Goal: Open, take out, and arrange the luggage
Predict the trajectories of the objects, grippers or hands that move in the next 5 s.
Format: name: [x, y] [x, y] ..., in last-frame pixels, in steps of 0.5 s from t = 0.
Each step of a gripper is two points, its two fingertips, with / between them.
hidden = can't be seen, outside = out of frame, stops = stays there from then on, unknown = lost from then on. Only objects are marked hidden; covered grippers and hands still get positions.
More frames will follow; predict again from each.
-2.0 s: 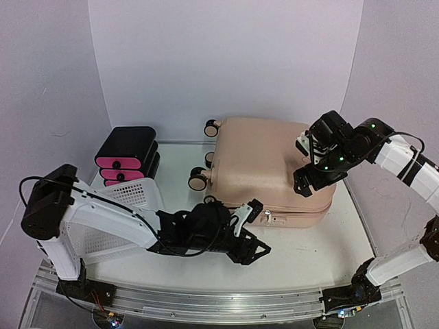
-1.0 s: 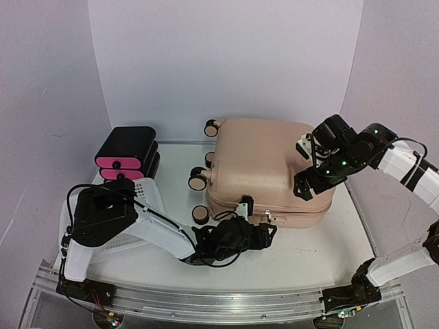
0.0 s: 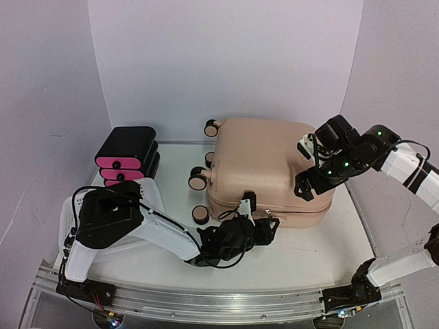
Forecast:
robot's left gripper: [268, 221]/[276, 220] [268, 220]/[273, 219] [270, 213]/[274, 213] [263, 216]/[277, 214] [259, 221]/[269, 219] [263, 220]/[270, 219] [265, 216]/[266, 216] [256, 217]/[257, 217] [249, 220]/[249, 220] [238, 225]/[252, 228] [238, 210]/[261, 221]
robot's right gripper: [296, 192]/[321, 181] [297, 192]/[322, 181] [297, 193]/[322, 181] [297, 193]/[322, 181] [297, 193]/[322, 181] [298, 193]/[323, 181] [298, 193]/[323, 181] [301, 197]/[325, 182] [304, 201]/[325, 180] [302, 199]/[326, 188] [307, 196]/[331, 186]

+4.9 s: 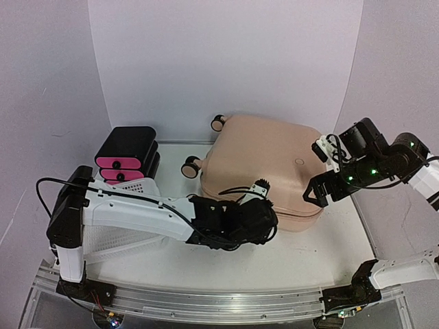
robot's left gripper: [240, 211]/[265, 222] [238, 214]/[257, 225] [246, 209]/[258, 216] [250, 215]/[254, 217] [252, 217]/[254, 218] [252, 217]/[254, 218] [246, 215]/[248, 215] [244, 211]/[244, 211] [229, 217]/[242, 219] [238, 210]/[250, 213] [242, 211]/[249, 213]
robot's right gripper: [305, 197]/[329, 187] [312, 192]/[337, 184] [313, 191]/[338, 184] [312, 191]/[337, 184] [312, 191]/[337, 184] [312, 195]/[338, 185] [298, 203]/[318, 179] [286, 198]/[300, 168] stops

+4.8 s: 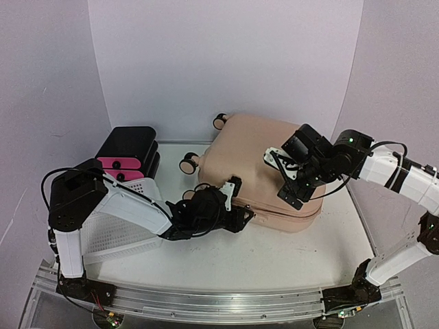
pink hard-shell suitcase: [261, 171] [261, 171] [261, 171] [261, 171] [255, 170] [258, 169] [269, 169] [280, 170] [279, 167] stops
robot's left gripper: [242, 211]/[251, 213] [242, 210]/[245, 211] [237, 210]/[238, 210] [209, 201]/[209, 201] [187, 188]/[187, 188] [189, 189]/[190, 189] [232, 205]/[232, 205] [242, 213]/[243, 214] [228, 204]/[228, 204] [221, 196]/[221, 197] [221, 196]/[221, 196]
robot's right gripper: [284, 197]/[301, 170] [284, 197]/[301, 170] [284, 195]/[304, 169] [288, 197]/[308, 173] [278, 195]/[300, 172] [279, 202]/[304, 185] [271, 194]/[295, 178] [259, 185]/[283, 168] [263, 170]/[290, 161] [269, 168]/[296, 160] [231, 177]/[243, 153]

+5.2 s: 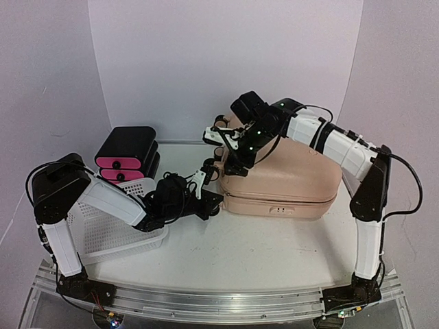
pink hard-shell suitcase: [279, 166] [279, 166] [279, 166] [279, 166] [280, 165] [281, 165] [281, 165] [281, 166] [285, 171] [289, 176] [295, 185]
robot's left gripper: [221, 196]/[221, 196] [221, 197]/[221, 197] [218, 195]/[218, 195] [214, 188]/[214, 188] [218, 186]/[218, 186] [218, 185]/[218, 185] [218, 184]/[218, 185] [218, 184]/[218, 184] [219, 186]/[219, 186] [223, 183]/[223, 183] [220, 174]/[220, 174]
robot's right gripper: [226, 175]/[233, 152] [215, 176]/[216, 162] [217, 172]/[217, 164] [218, 173]/[218, 166] [221, 181]/[224, 163] [219, 180]/[225, 157] [214, 178]/[217, 159] [214, 178]/[215, 166] [222, 188]/[221, 177] [246, 210]/[240, 197] [282, 234]/[273, 220]

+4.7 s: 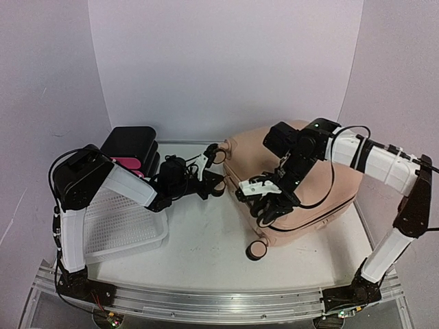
pink hard-shell suitcase: [292, 182] [297, 187] [302, 193] [317, 198] [327, 199] [324, 194] [321, 189] [316, 184] [311, 179] [307, 174] [300, 169]
robot's left gripper: [221, 177]/[221, 177] [222, 174]/[222, 174] [233, 165]/[233, 165] [209, 151]/[221, 153] [219, 154]/[229, 164] [261, 191]/[275, 214] [290, 171]/[302, 179] [284, 159]/[287, 159] [263, 129]/[266, 128] [266, 113]/[268, 111] [261, 105]/[263, 103]
robot's right gripper: [264, 222]/[257, 209] [293, 242]/[282, 228] [300, 246]/[289, 232] [289, 231]/[282, 216] [254, 176]/[258, 165] [246, 137]/[254, 132] [247, 130]/[256, 126] [307, 122]/[330, 115] [349, 166]/[371, 143] [347, 192]/[365, 161] [337, 139]/[357, 118]

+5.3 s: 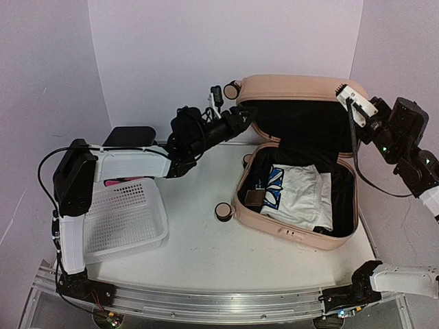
pink hard-shell suitcase: [299, 164] [298, 162] [299, 163] [302, 163] [305, 162] [309, 161] [311, 161] [312, 161] [316, 162] [319, 164] [320, 164]
robot's left gripper: [251, 115]/[257, 110] [255, 217]/[267, 243] [294, 216]/[297, 245] [272, 226]/[272, 238] [238, 208]/[238, 215] [222, 179]/[229, 197] [210, 176]/[235, 173] [224, 189]/[235, 187] [231, 184]/[238, 183] [237, 180]/[245, 180] [237, 191]/[257, 194]
robot's right gripper: [354, 104]/[356, 103] [357, 99]/[359, 96] [360, 91]/[363, 89] [364, 87]/[367, 84] [379, 90]/[380, 88] [396, 102]/[398, 100] [403, 110]/[404, 109] [391, 101]/[393, 99] [392, 101]/[398, 97] [398, 116]/[411, 106] [353, 115]/[378, 104]

